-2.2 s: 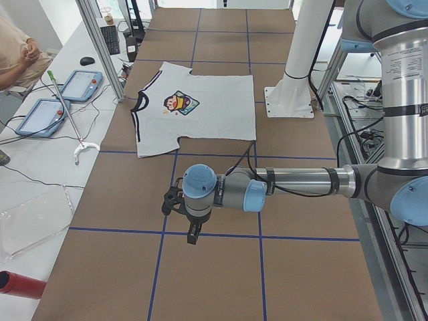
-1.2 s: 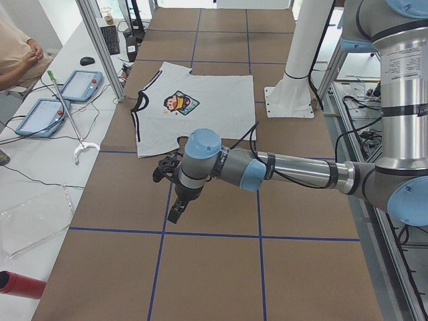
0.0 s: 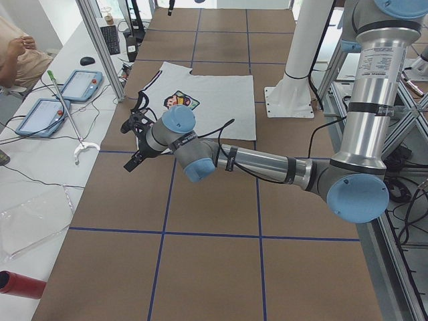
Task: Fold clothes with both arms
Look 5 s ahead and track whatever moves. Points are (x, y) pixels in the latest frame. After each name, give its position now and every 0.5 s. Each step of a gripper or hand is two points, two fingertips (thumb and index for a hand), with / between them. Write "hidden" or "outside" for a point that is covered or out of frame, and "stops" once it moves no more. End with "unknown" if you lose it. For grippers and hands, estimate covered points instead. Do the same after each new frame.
robot's right gripper: (170, 16)/(170, 12) (159, 44)/(161, 41) (160, 62)/(163, 58) (163, 64)/(165, 60) (164, 66)/(166, 63) (165, 65)/(165, 65) (166, 64)/(166, 63) (163, 64)/(163, 64) (158, 67)/(158, 67) (156, 74)/(156, 73) (152, 74)/(155, 69)

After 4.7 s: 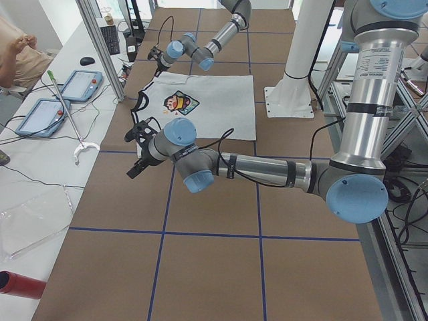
robot's left gripper: (131, 173)/(147, 158) (130, 160)/(144, 145) (136, 150)/(144, 135) (137, 153)/(140, 142) (143, 157)/(145, 147) (144, 158)/(146, 149) stops
robot's right gripper: (156, 76)/(157, 74) (149, 66)/(152, 58) (159, 40)/(161, 32) (169, 31)/(169, 25) stops

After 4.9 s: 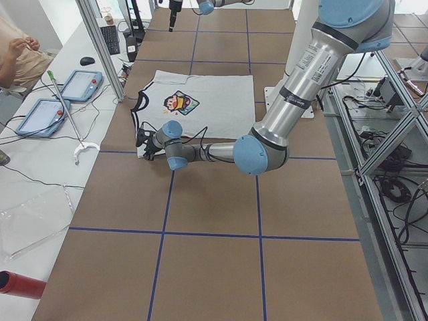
robot's left gripper: (145, 156)/(146, 151) (145, 155)/(145, 152) (145, 153)/(145, 153) (144, 137)/(144, 137) (149, 116)/(149, 116) (153, 112)/(153, 111) (159, 110)/(162, 99) (181, 105)/(184, 91) (215, 116)/(216, 101) (244, 130)/(242, 117) (253, 140)/(251, 129)
robot's right gripper: (171, 32)/(171, 26) (171, 32)/(172, 26) (171, 32)/(172, 26) (171, 32)/(172, 26) (171, 32)/(172, 26) (171, 33)/(172, 26) (172, 33)/(173, 27) (193, 45)/(197, 40) (229, 58)/(233, 54) (242, 64)/(246, 60) (243, 64)/(247, 60)

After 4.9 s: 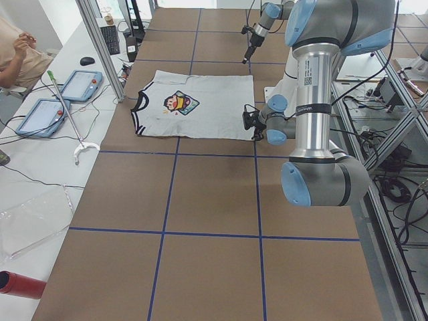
robot's left gripper: (252, 138)/(250, 127) (253, 141)/(251, 130) (253, 140)/(251, 130) (252, 138)/(251, 133) (252, 134)/(252, 134) (251, 122)/(251, 122) (249, 114)/(249, 113) stops
robot's right gripper: (243, 64)/(247, 60) (243, 64)/(247, 61) (243, 64)/(247, 61) (243, 64)/(246, 60) (243, 64)/(246, 61) (244, 65)/(248, 62) (248, 70)/(252, 67) (251, 73)/(255, 71) (252, 76)/(255, 73) (250, 78)/(253, 75) (249, 78)/(252, 76)

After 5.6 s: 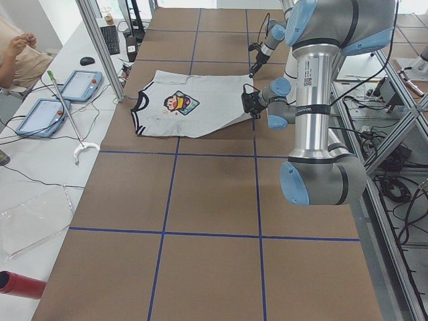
light grey printed t-shirt: (193, 104) (197, 99) (203, 99) (198, 101) (191, 102) (189, 103) stops
human hand on the left: (20, 37)/(26, 40) (19, 37)/(24, 39) (19, 37)/(24, 39) (18, 37)/(24, 39) (18, 37)/(23, 39) (19, 37)/(24, 39) (21, 38)/(26, 40) (28, 40)/(34, 42) (33, 43)/(39, 46) (38, 46)/(45, 51) (38, 47)/(45, 51)
human hand on the right: (25, 35)/(21, 37) (25, 35)/(21, 37) (24, 35)/(20, 37) (24, 34)/(20, 37) (23, 34)/(19, 36) (24, 35)/(20, 37) (26, 36)/(22, 38) (33, 35)/(29, 39) (32, 30)/(28, 33) (30, 25)/(27, 28) (29, 24)/(26, 28)
robot's left gripper: (247, 112)/(247, 112) (252, 104)/(251, 104) (255, 89)/(255, 88) (212, 97)/(212, 97) (179, 104)/(179, 103) (166, 116)/(166, 116) (162, 124)/(162, 124) (160, 124)/(160, 124) (155, 124)/(161, 114) (177, 133)/(183, 120) (199, 137)/(203, 124)
robot's right gripper: (250, 78)/(250, 77) (253, 61)/(253, 61) (254, 43)/(254, 43) (227, 48)/(227, 48) (198, 53)/(199, 52) (184, 63)/(184, 63) (177, 67)/(178, 67) (176, 67)/(178, 65) (173, 67)/(180, 60) stops

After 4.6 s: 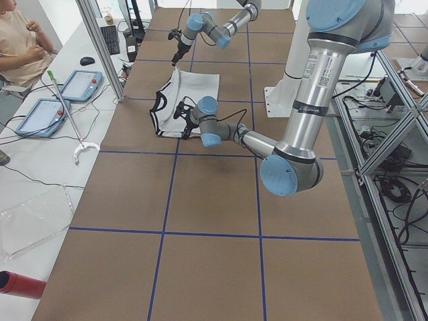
light grey printed t-shirt: (187, 106) (187, 106) (187, 106) (186, 107) (185, 108) (184, 110) (180, 115) (172, 124) (168, 129) stops
human hand on the left: (39, 47)/(45, 51) (38, 47)/(45, 51) (38, 46)/(45, 51) (35, 44)/(43, 48) (31, 38)/(38, 42) (27, 33)/(33, 36) (25, 31)/(31, 32) stops
robot's left gripper: (182, 135)/(188, 121) (201, 137)/(205, 124) (206, 137)/(208, 129) (207, 137)/(209, 131) (209, 136)/(211, 131) (208, 135)/(209, 135) (169, 152)/(169, 152) (127, 154)/(127, 154) (121, 150)/(124, 146) (122, 147)/(133, 136) (124, 147)/(135, 136)
robot's right gripper: (174, 66)/(180, 59) (174, 65)/(180, 59) (174, 65)/(180, 59) (174, 65)/(180, 59) (174, 65)/(180, 59) (175, 64)/(181, 58) (175, 64)/(181, 58) (177, 66)/(183, 60) (174, 71)/(180, 65) (162, 89)/(171, 84) (165, 100)/(173, 95)

